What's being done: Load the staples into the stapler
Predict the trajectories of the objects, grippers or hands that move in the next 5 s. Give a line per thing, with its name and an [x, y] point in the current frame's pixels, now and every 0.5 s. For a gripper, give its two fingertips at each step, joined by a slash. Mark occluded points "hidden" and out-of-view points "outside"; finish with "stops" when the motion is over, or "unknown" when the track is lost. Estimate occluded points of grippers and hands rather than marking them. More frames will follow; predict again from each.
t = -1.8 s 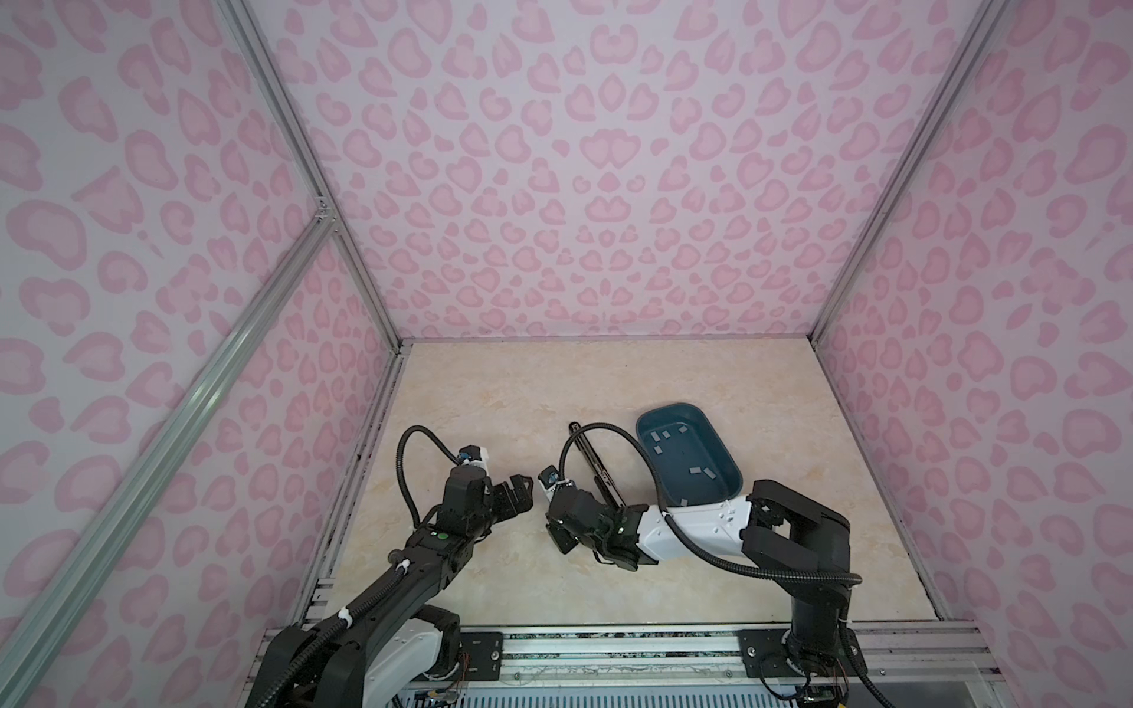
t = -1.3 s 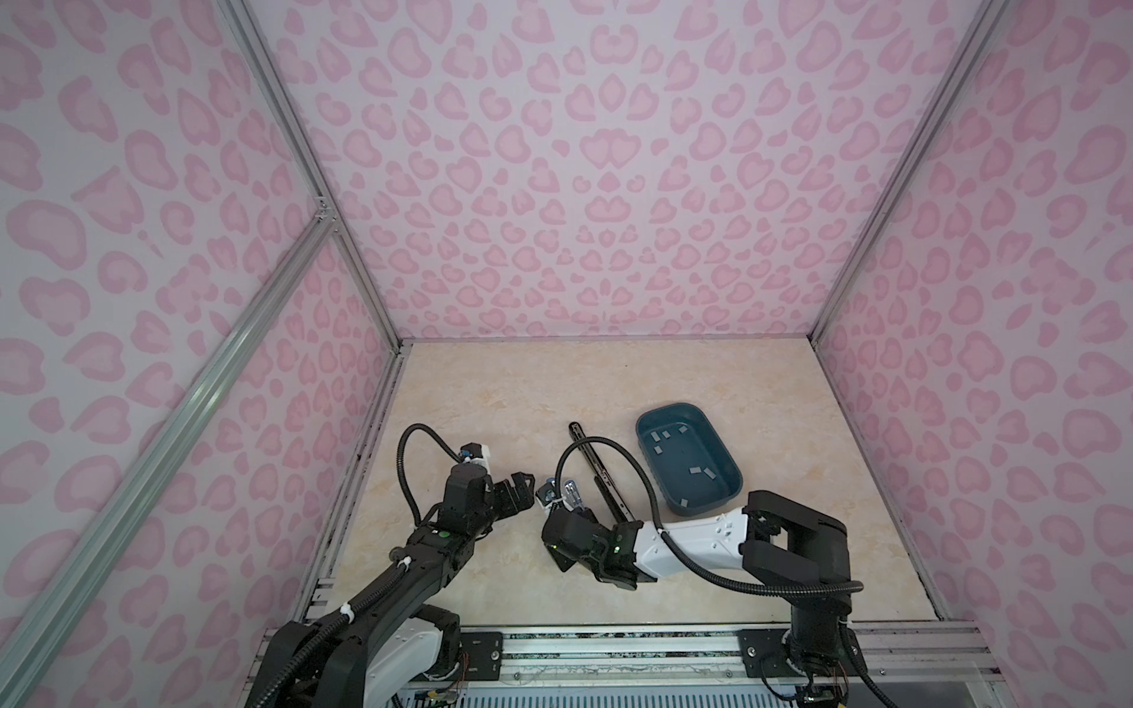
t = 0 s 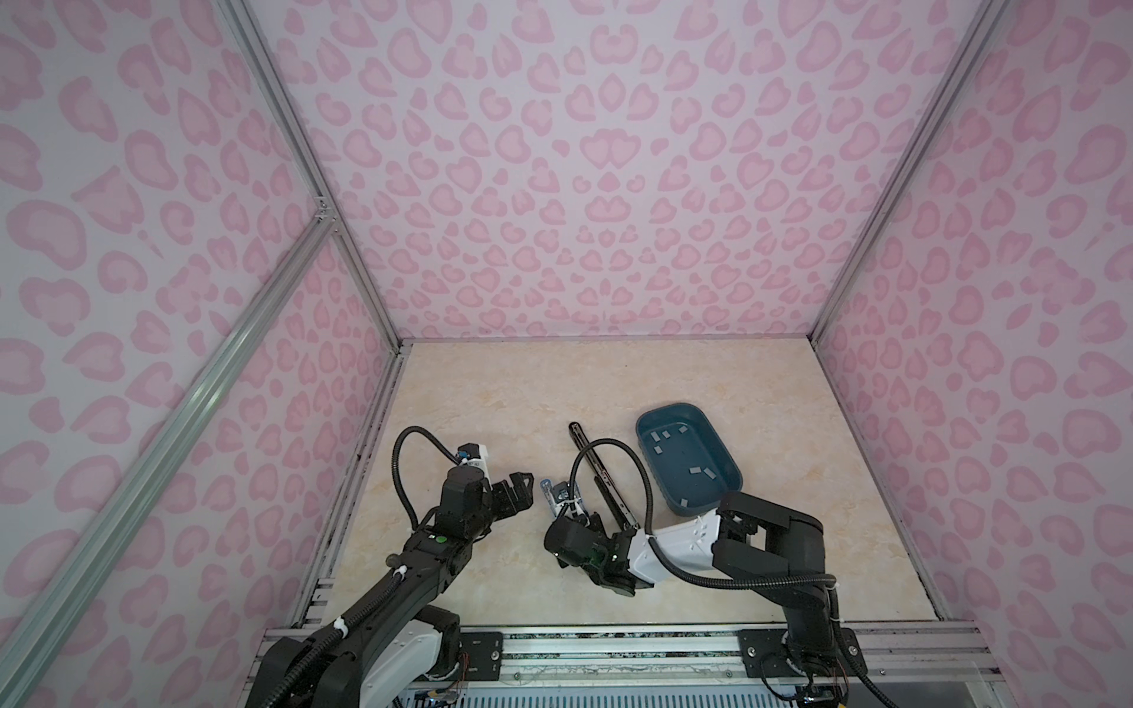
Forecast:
robot's left gripper: [496, 489]/[531, 477] [497, 490]/[532, 479] [500, 490]/[535, 479] [519, 491]/[550, 481] [535, 486]/[563, 478] [549, 481]/[562, 480] [559, 495]/[571, 496] [550, 492]/[562, 494] [538, 493]/[552, 493] stops

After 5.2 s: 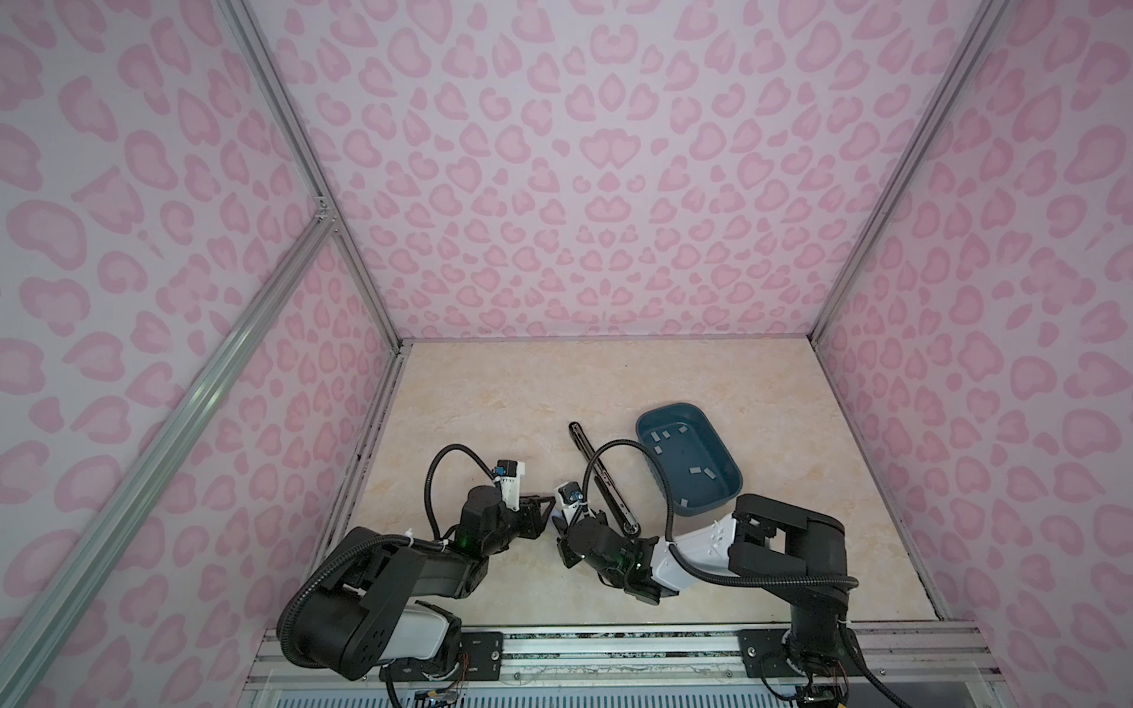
robot's left gripper: [541, 500]/[555, 501] [542, 499]/[555, 500] [542, 498]/[555, 499] [541, 496]/[554, 496] [536, 493]/[550, 493] [532, 477]/[546, 476] [520, 482]/[534, 480] [516, 491]/[531, 489] stops

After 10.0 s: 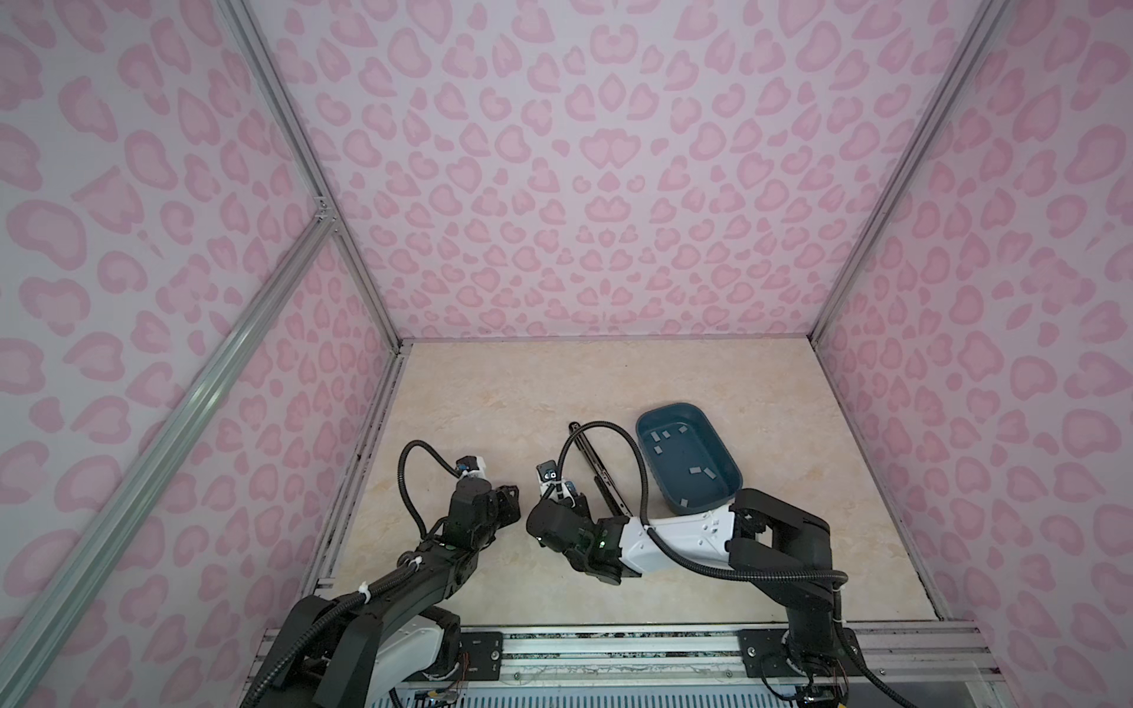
robot's left gripper: [503, 494]/[516, 489] [499, 492]/[513, 486] [497, 492]/[511, 486] [497, 494]/[511, 489] [497, 497]/[511, 492] [497, 498]/[511, 492] [497, 494]/[511, 489] [498, 491]/[512, 486] [500, 482]/[514, 477] [548, 466]/[563, 464] [563, 470]/[578, 469]
robot's right gripper: [541, 498]/[548, 495] [540, 504]/[546, 501] [538, 503]/[549, 499] [541, 509]/[550, 506] [541, 509]/[551, 507] [533, 503]/[543, 501] [536, 499]/[549, 495] [532, 484]/[554, 476] [546, 487]/[569, 478] [581, 526]/[604, 510] [581, 525]/[598, 514]

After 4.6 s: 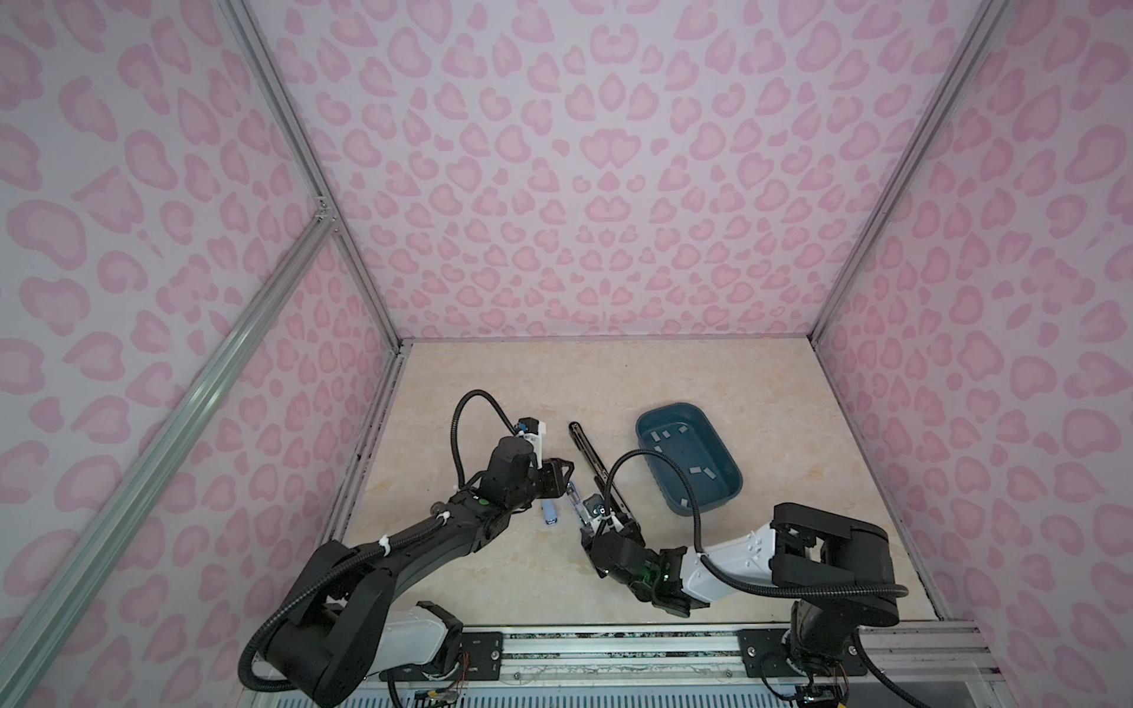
robot's left gripper: [557, 466]/[572, 465] [563, 470]/[578, 469] [565, 473]/[580, 471] [576, 470]/[588, 470] [590, 488]/[595, 489] [586, 490]/[591, 490] [584, 491]/[588, 491] [583, 492]/[587, 493] [585, 490]/[590, 491] [583, 463]/[589, 463] [566, 457]/[602, 457]
robot's right gripper: [583, 529]/[604, 515] [579, 523]/[593, 514] [582, 518]/[587, 515] [584, 514]/[589, 511] [587, 512]/[592, 509] [592, 515]/[610, 505] [584, 508]/[592, 502] [584, 510]/[592, 505] [582, 514]/[592, 509] [571, 497]/[594, 487] [612, 508]/[638, 495]

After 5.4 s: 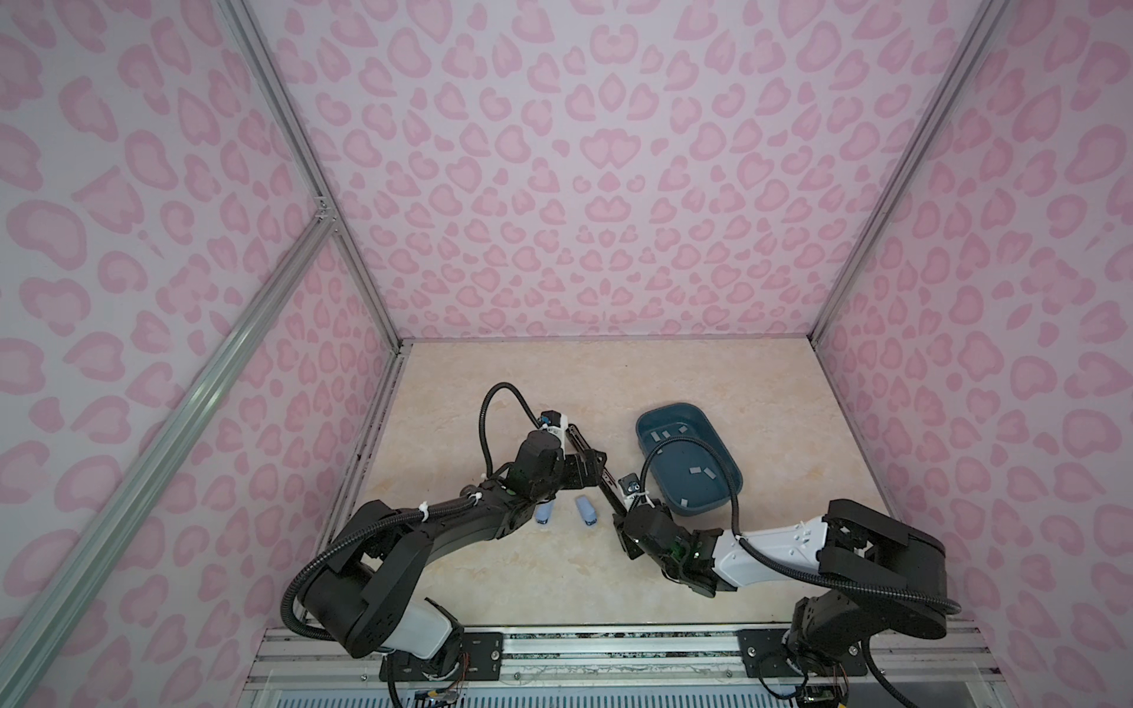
long black stapler: [604, 480] [605, 481] [605, 481] [597, 494] [607, 497] [619, 512] [627, 524] [628, 526] stops
robot's left gripper: [569, 459]/[606, 457] [574, 460]/[610, 457] [583, 456]/[616, 448] [578, 430]/[605, 418] [600, 433]/[624, 433] [613, 455]/[637, 463] [617, 456]/[642, 466] [617, 456]/[642, 466] [622, 467]/[651, 484] [620, 469]/[650, 487] [611, 456]/[643, 472]
robot's right gripper: [615, 516]/[637, 504] [624, 513]/[631, 510] [620, 508]/[625, 506] [611, 521]/[616, 519] [616, 516]/[621, 514] [623, 521]/[630, 517] [628, 529]/[640, 522] stops

